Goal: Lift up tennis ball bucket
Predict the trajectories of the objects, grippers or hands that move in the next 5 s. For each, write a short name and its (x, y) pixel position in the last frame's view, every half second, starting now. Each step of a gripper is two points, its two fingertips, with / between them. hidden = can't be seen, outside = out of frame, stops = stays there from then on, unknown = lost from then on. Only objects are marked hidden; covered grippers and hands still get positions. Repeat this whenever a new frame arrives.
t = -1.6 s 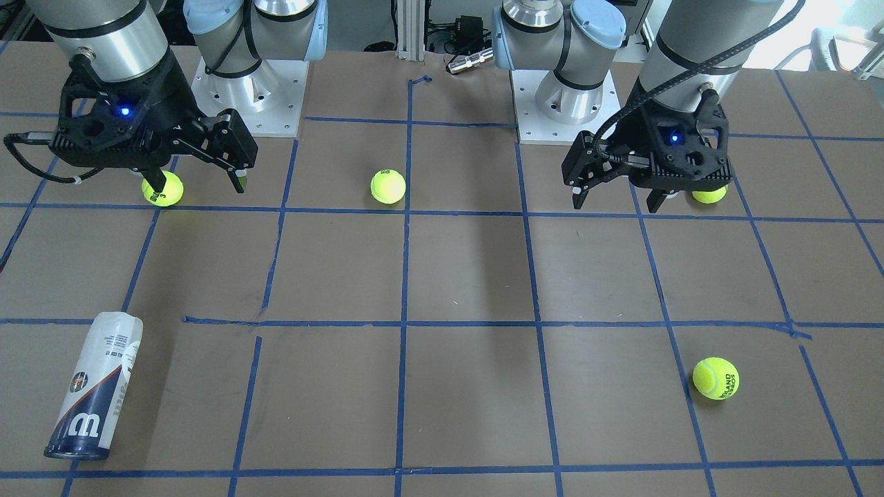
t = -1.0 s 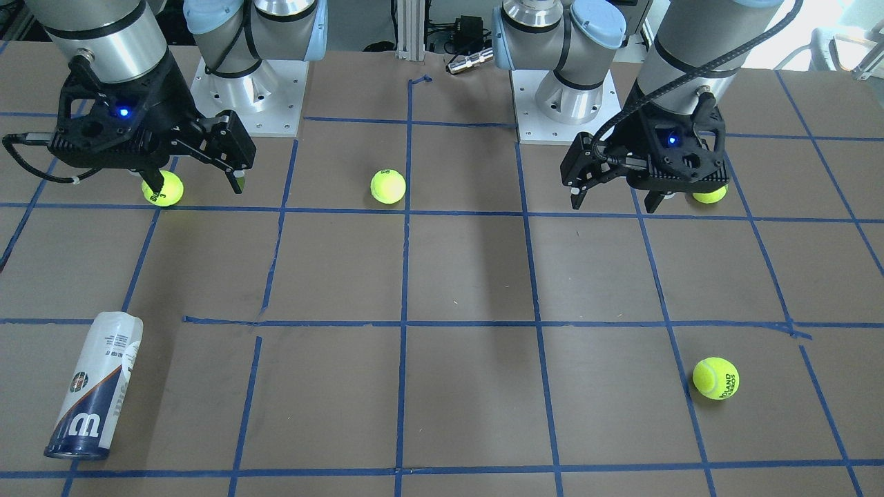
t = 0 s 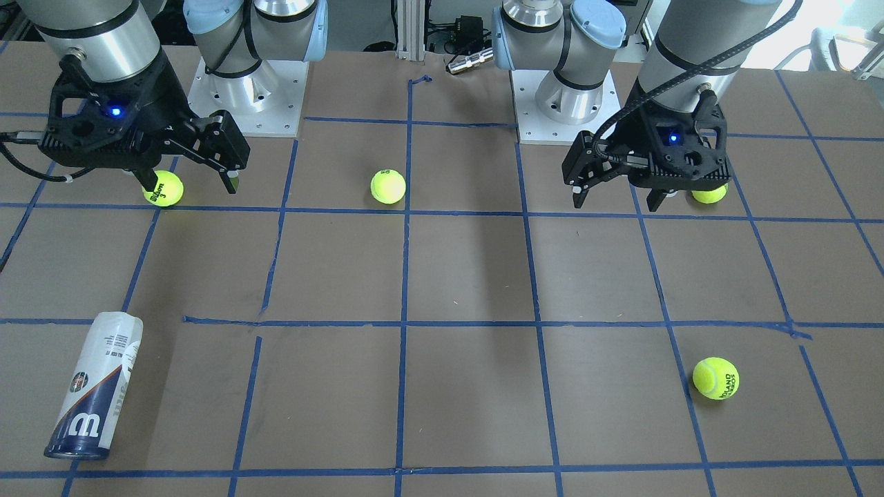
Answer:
white and blue tennis ball can: (95, 385) (95, 385) (95, 385) (95, 385) (95, 385) (95, 385) (95, 385) (110, 385) (213, 385) (316, 374) (412, 353)
robot's left gripper: (646, 205)/(578, 202) (646, 198)/(578, 195) (646, 192)/(579, 190) (645, 189)/(579, 186) (646, 189)/(579, 187) (648, 189)/(582, 187) (650, 190)/(583, 188) (650, 190)/(584, 189) (651, 191)/(584, 189) (650, 194)/(584, 193) (677, 204)/(612, 205)
robot's right gripper: (231, 188)/(156, 186) (229, 188)/(153, 186) (176, 243)/(103, 234) (121, 338)/(59, 327) (117, 373)/(57, 365) (127, 392)/(70, 387) (131, 394)/(83, 391) (123, 394)/(88, 393) (204, 391)/(167, 400) (344, 365)/(314, 389) (436, 337)/(421, 368)

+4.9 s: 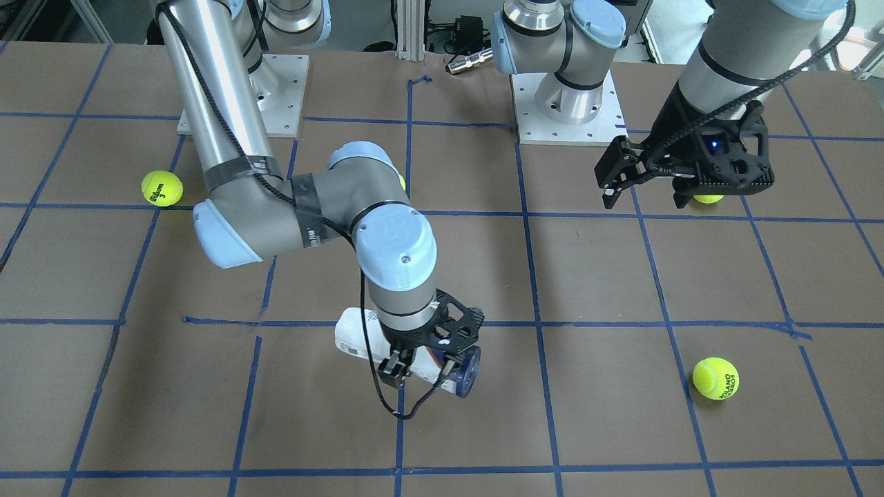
white and blue tennis ball can: (407, 353) (440, 349) (473, 345) stops
robot's left gripper: (673, 203)/(608, 204) (684, 202)/(619, 204) (683, 212)/(619, 213) (683, 216)/(618, 215) (683, 215)/(618, 215) (681, 232)/(617, 230) (629, 287)/(573, 280) (587, 325)/(540, 317) (572, 342)/(532, 335) (553, 340)/(517, 335) (547, 340)/(512, 335)
robot's right gripper: (423, 340)/(407, 371) (478, 324)/(474, 358) (482, 317)/(480, 362) (483, 320)/(481, 367) (449, 314)/(438, 368) (348, 307)/(304, 364) (270, 260)/(193, 286) (258, 203)/(187, 200) (251, 179)/(178, 173) stops

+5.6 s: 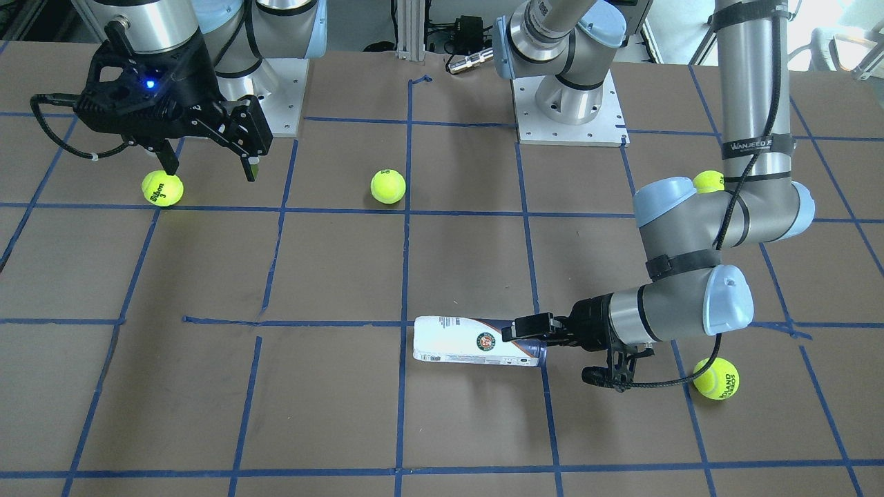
white and blue tennis ball can: (479, 342) (499, 351) (519, 360) (532, 369) (536, 377) (522, 374) (508, 372) stops
robot's left gripper: (533, 341)/(501, 336) (518, 341)/(509, 340) (538, 362)/(533, 362) (556, 372)/(556, 372) (527, 371)/(527, 371) (505, 378)/(505, 378) (492, 374)/(492, 374) (502, 365)/(465, 367) (530, 321)/(459, 322) (598, 260)/(523, 260) (626, 242)/(557, 244)

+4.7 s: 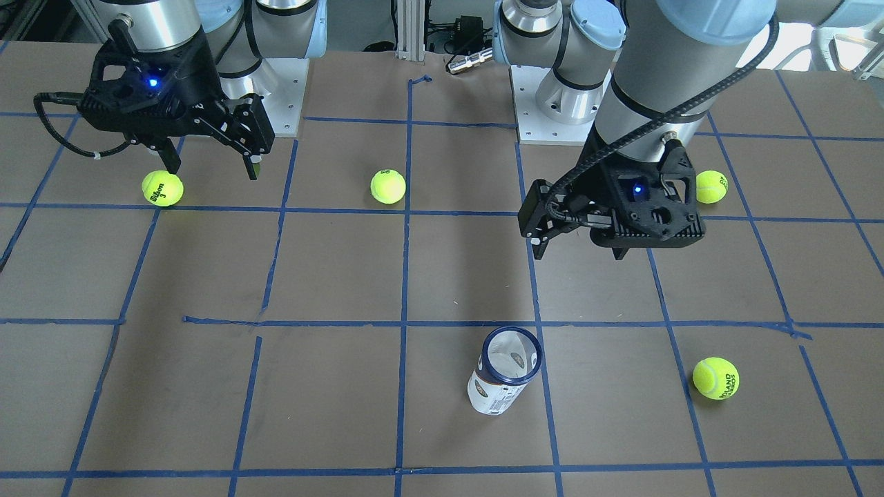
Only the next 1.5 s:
robot's left gripper: (612, 253)/(539, 254) (634, 233)/(565, 234) (655, 199)/(587, 198) (655, 195)/(588, 196)

